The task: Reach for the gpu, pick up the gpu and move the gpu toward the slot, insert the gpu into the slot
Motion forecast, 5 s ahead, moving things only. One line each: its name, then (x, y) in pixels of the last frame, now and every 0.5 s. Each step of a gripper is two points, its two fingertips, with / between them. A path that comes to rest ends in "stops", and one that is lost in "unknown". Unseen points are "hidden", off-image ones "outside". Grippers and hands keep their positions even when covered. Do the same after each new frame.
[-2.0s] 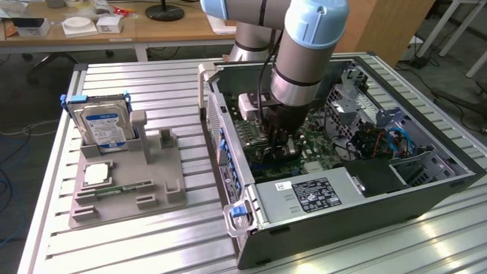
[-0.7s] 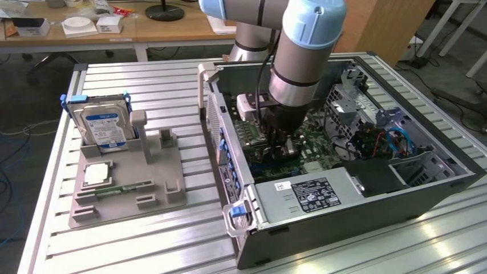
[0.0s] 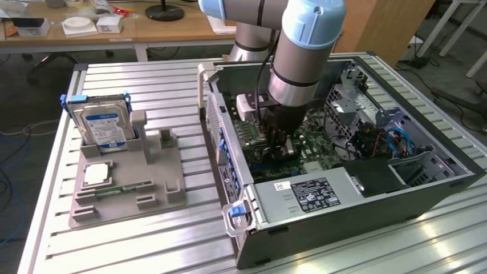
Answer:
gripper: (268, 155)/(271, 161) (268, 155)/(270, 161) (268, 156)/(270, 162) (267, 156)/(270, 162) (267, 156)/(270, 162) (267, 154)/(271, 163) (268, 150)/(272, 159) (269, 146)/(273, 155) (270, 146)/(273, 154) (271, 149)/(272, 151) (271, 150)/(271, 150)

